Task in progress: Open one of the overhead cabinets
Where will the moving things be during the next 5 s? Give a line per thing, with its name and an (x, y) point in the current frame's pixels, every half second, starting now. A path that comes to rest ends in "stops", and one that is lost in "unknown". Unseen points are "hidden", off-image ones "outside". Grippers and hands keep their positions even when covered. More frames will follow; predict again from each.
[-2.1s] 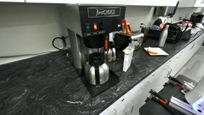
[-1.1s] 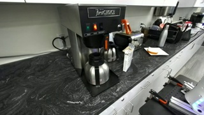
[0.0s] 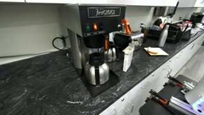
white cabinet door: (119, 2) (119, 2) (119, 2) (119, 2) (119, 2) (121, 2) (125, 2) (127, 2) (130, 2) (134, 2) (139, 2)

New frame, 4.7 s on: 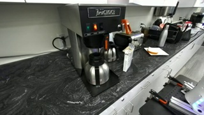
white cabinet door: (135, 2) (140, 2) (145, 2) stops

